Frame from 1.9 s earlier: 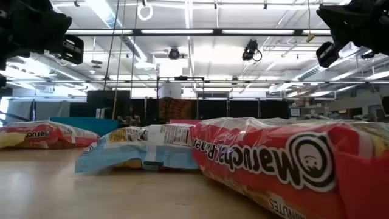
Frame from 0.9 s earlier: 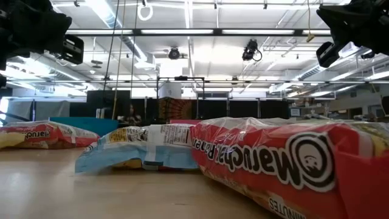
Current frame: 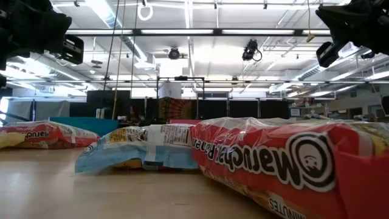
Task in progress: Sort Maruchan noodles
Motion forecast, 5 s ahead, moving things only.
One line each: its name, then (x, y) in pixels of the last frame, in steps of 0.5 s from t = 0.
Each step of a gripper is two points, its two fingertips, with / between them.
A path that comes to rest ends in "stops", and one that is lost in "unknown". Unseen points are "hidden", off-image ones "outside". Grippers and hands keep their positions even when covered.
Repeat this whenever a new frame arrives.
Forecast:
robot's right gripper: (313, 12)/(311, 15) (295, 50)/(294, 51) (300, 50)/(299, 51) (301, 33)/(300, 35) (296, 39)/(296, 40) (285, 43)/(285, 43) (278, 66)/(278, 66) (275, 90)/(273, 91) (340, 97)/(313, 99) (387, 136)/(342, 131) (348, 129)/(343, 128)

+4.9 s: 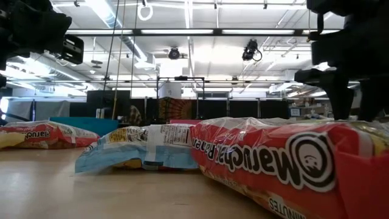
yellow noodle packet: hidden (303, 106) hidden hidden hidden hidden hidden hidden hidden hidden (190, 85)
robot's right gripper: (357, 134)/(341, 131) (284, 92)/(284, 92) (246, 115)/(246, 115) (268, 106)/(261, 102) (275, 127)/(266, 118) (270, 129)/(260, 117) (275, 129)/(262, 107) (274, 135)/(264, 116) (272, 147)/(262, 130) (253, 140)/(250, 130) (217, 107)/(217, 106)

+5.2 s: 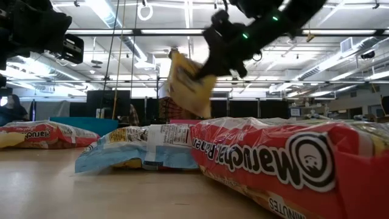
yellow noodle packet: (190, 85) (193, 74) (191, 75) (184, 84) (180, 93) (182, 101) (184, 109) (185, 113) (189, 114) (192, 115) (192, 115)
robot's right gripper: (195, 78)/(196, 78) (196, 65)/(197, 66) (199, 68)/(199, 69) (172, 73)/(173, 74) (181, 90)/(182, 90) (181, 104)/(182, 105) (188, 110)/(189, 111) (187, 106)/(188, 107) (194, 112)/(195, 113) (194, 112)/(195, 113) (188, 109)/(196, 114)

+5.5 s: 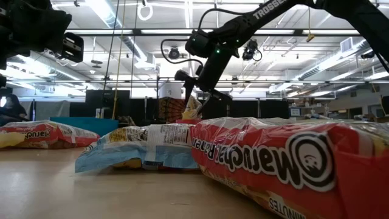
yellow noodle packet: (192, 116) (190, 117) (187, 118) (181, 114) (180, 110) (200, 98) (212, 108) (218, 112) (219, 111) (220, 110) (217, 113)
red bin: (207, 130) (206, 130) (203, 130) (196, 130) (193, 130) (193, 130) (197, 130) stops
robot's right gripper: (185, 108)/(197, 114) (182, 120)/(193, 125) (182, 115)/(183, 116) (172, 104)/(172, 104) (168, 96)/(168, 96) (194, 79)/(194, 79) (203, 94)/(203, 94) (204, 96)/(204, 96) (207, 96)/(207, 96) (209, 95)/(209, 95) (205, 102)/(205, 102)

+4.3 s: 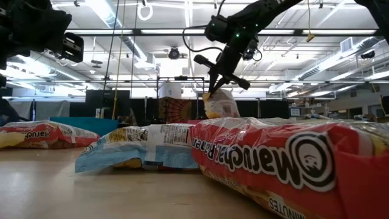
yellow noodle packet: (222, 109) (218, 112) (210, 116) (204, 120) (203, 121) (201, 121) (199, 120) stops
red bin: (198, 130) (198, 130) (205, 130) (212, 130) stops
robot's left gripper: (68, 18)/(64, 16) (68, 18)/(64, 16) (68, 18)/(64, 16) (68, 18)/(64, 16) (68, 18)/(64, 16) (68, 18)/(64, 16) (68, 18)/(64, 16) (76, 11)/(72, 9) (121, 48)/(121, 48) (159, 94)/(159, 94) (172, 124)/(172, 124)
robot's right gripper: (209, 96)/(209, 96) (205, 99)/(205, 99) (200, 104)/(200, 104) (199, 108)/(199, 108) (199, 108)/(201, 110) (206, 87)/(211, 92) (222, 112)/(225, 111) (217, 117)/(220, 115) (215, 116)/(218, 115) (215, 116)/(218, 114) (213, 128)/(219, 129)

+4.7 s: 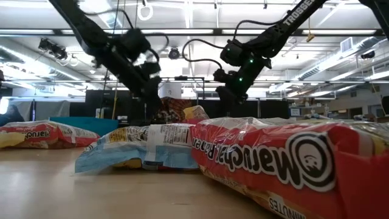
yellow noodle packet: (199, 120) (195, 119) (192, 118) (191, 118) (192, 118) (193, 118) (193, 117) (192, 118) (192, 118) (190, 118) (188, 119)
robot's left gripper: (164, 109)/(164, 109) (180, 123)/(181, 123) (183, 119)/(183, 119) (181, 120)/(182, 119) (185, 118)/(185, 118) (181, 107)/(181, 107) (182, 118)/(182, 118) (177, 116)/(177, 116) (176, 81)/(176, 80) (168, 69)/(167, 68) (157, 57)/(157, 56)
robot's right gripper: (217, 116)/(221, 115) (204, 131)/(210, 132) (201, 122)/(205, 124) (213, 122)/(217, 123) (197, 124)/(201, 124) (207, 113)/(211, 112) (199, 133)/(202, 130) (206, 124)/(209, 121) (219, 98)/(222, 99) (250, 132)/(247, 128) (235, 121)/(235, 117)

